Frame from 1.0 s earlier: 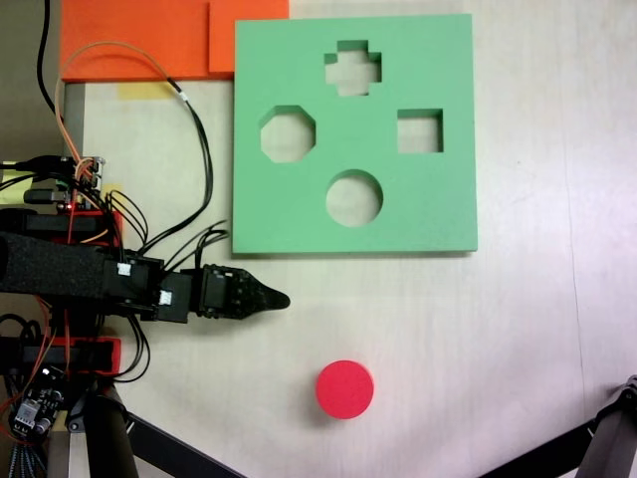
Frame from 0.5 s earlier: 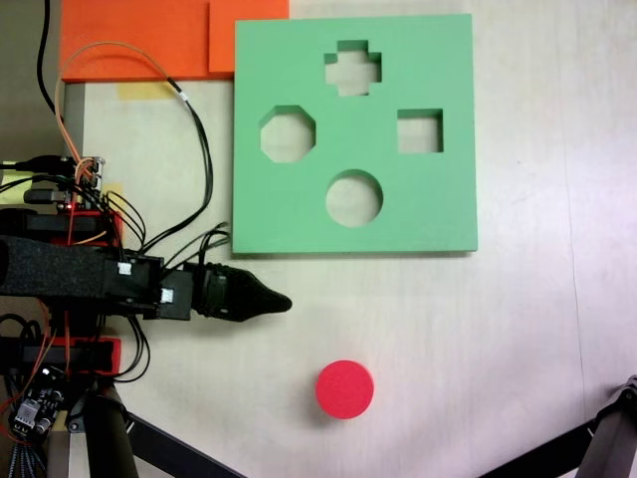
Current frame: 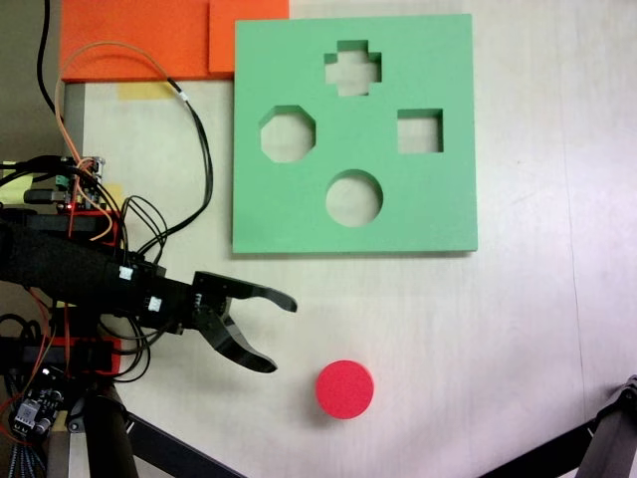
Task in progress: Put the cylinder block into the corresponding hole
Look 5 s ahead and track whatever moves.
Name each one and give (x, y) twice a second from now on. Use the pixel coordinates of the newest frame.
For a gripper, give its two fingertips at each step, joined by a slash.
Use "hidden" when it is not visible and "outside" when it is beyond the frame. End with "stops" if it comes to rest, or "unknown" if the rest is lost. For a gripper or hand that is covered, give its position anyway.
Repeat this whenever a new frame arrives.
red cylinder block: (344, 389) (344, 389) (344, 389) (346, 392) (348, 337) (349, 267) (351, 198) (355, 189) (354, 195) stops
gripper: (281, 364)/(292, 320) (276, 377)/(291, 328) (287, 408)/(310, 350) (339, 434)/(362, 377) (358, 442)/(378, 393) (383, 288)/(374, 235) (386, 210)/(364, 165) (393, 213)/(372, 169) (391, 228)/(367, 175) (326, 250)/(301, 196) (317, 291)/(292, 277)

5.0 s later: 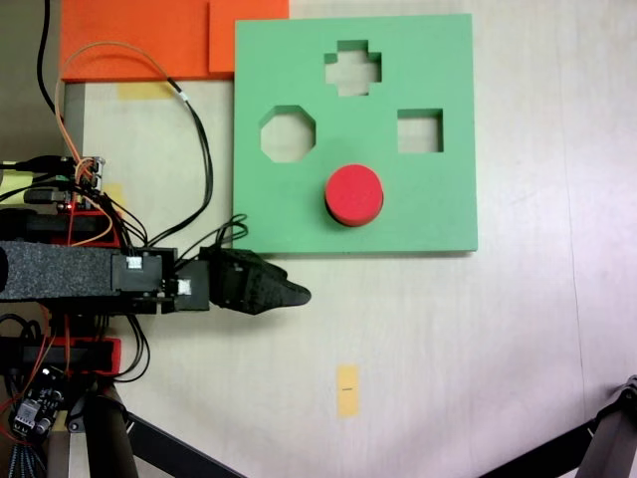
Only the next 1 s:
gripper: (317, 291)/(292, 277) (287, 307)/(263, 303) (286, 302)/(264, 299)

